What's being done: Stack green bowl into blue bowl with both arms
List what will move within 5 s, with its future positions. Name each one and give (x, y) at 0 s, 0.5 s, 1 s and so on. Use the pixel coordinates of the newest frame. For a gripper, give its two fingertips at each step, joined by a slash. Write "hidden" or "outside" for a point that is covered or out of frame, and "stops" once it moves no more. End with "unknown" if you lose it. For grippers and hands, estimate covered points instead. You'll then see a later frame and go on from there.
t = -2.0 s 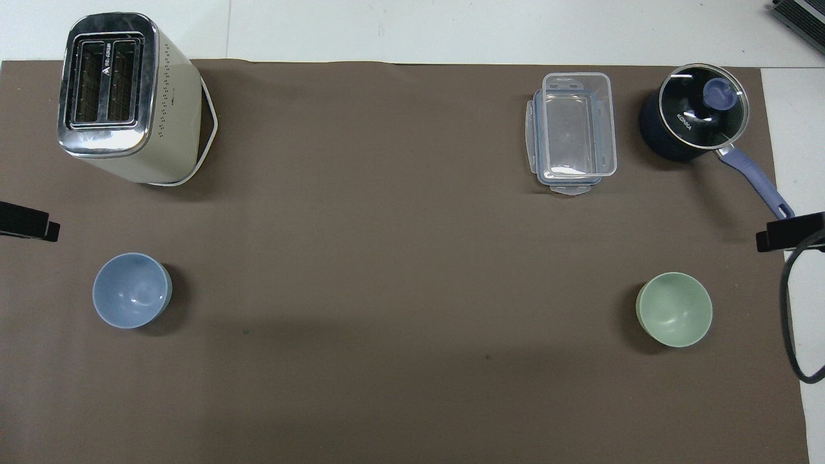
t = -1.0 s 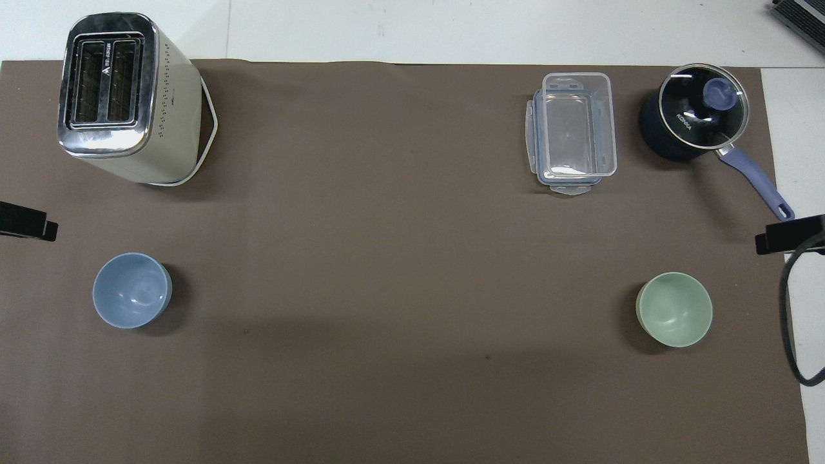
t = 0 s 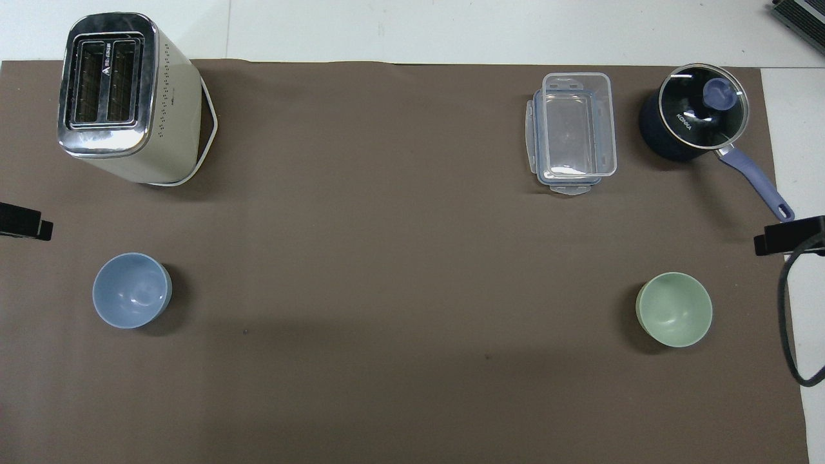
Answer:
blue bowl: (132, 290) (132, 290) (132, 290) (132, 290) (132, 290) (132, 290) (132, 290) (132, 290) (132, 298) (142, 295) (219, 281)
robot's left gripper: (42, 230)/outside (35, 221)/outside (26, 224)/outside (64, 229)/outside (70, 250)/(21, 247) (100, 270)/(62, 267) (110, 273)/(72, 269) (119, 281)/(84, 277) (104, 290)/(102, 290) (111, 294)/(110, 293) (189, 276)/(188, 276)

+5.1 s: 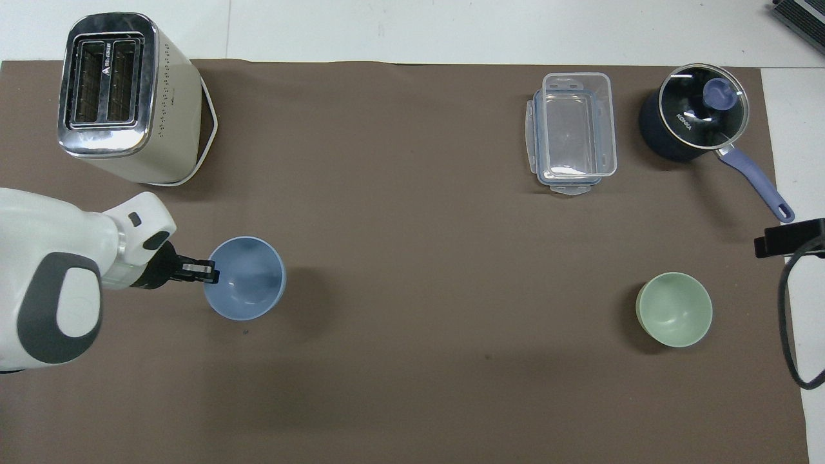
blue bowl: (245, 277) (398, 300) (431, 314) stops
green bowl: (674, 309) (674, 309) (674, 309) (674, 309) (674, 309) (674, 309) (674, 309) (705, 296) (644, 286) (546, 279) (449, 304)
robot's left gripper: (217, 275)/(215, 275) (367, 296)/(365, 296) (404, 310)/(390, 308) (396, 282)/(349, 281) (241, 233)/(186, 230) (85, 204)/(17, 197) (72, 199)/(0, 189) (80, 209)/(9, 198) stops
robot's right gripper: outside/(762, 247) outside/(760, 249) outside/(765, 247) (786, 263)/(724, 261) (756, 290)/(706, 297) (737, 306)/(693, 312) (710, 307)/(696, 308) (741, 288)/(740, 289) (713, 268)/(712, 269) (588, 268)/(586, 268) (480, 296)/(478, 297)

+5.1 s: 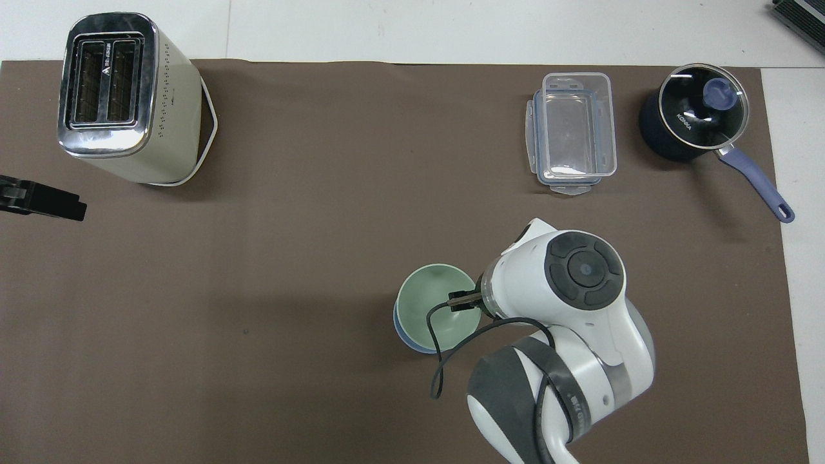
robot's right gripper: (478, 299)/(476, 299) (475, 305)/(473, 306) (467, 309)/(465, 309) (466, 309)/(465, 309) (470, 310)/(463, 312) (476, 302)/(454, 306) (574, 243)/(518, 244) (695, 233)/(631, 225) outside/(751, 224) outside/(762, 234) outside/(768, 243)

